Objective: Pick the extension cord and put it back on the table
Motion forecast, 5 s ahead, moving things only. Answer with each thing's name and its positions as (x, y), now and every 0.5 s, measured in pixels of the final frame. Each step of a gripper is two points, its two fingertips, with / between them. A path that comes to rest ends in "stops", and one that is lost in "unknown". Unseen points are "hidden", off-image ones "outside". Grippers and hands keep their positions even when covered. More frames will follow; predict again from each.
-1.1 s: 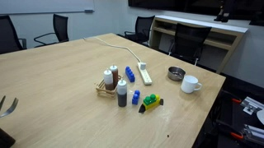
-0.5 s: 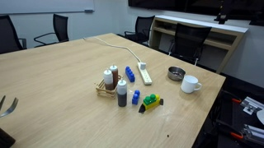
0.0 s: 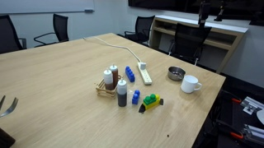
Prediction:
gripper: (200, 24)/(201, 28) (194, 24)/(195, 27) (186, 24)/(186, 29) (166, 32)/(166, 35) (164, 32)/(165, 36) (159, 40)/(160, 44) (152, 50)/(155, 54) (152, 51)/(155, 55) (150, 56)/(153, 60) (144, 57)/(147, 62) (142, 60)/(144, 65)

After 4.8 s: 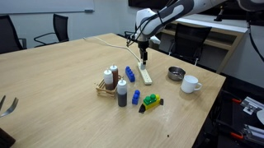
gripper: (142, 59)/(145, 64) (142, 61)/(144, 66) (142, 63)/(144, 67) (143, 65)/(144, 66) (143, 63)/(144, 64) (140, 63)/(141, 64) (135, 64)/(137, 65) (135, 64)/(137, 65) (136, 66)/(139, 67) (137, 65)/(142, 67) (138, 64)/(143, 67)

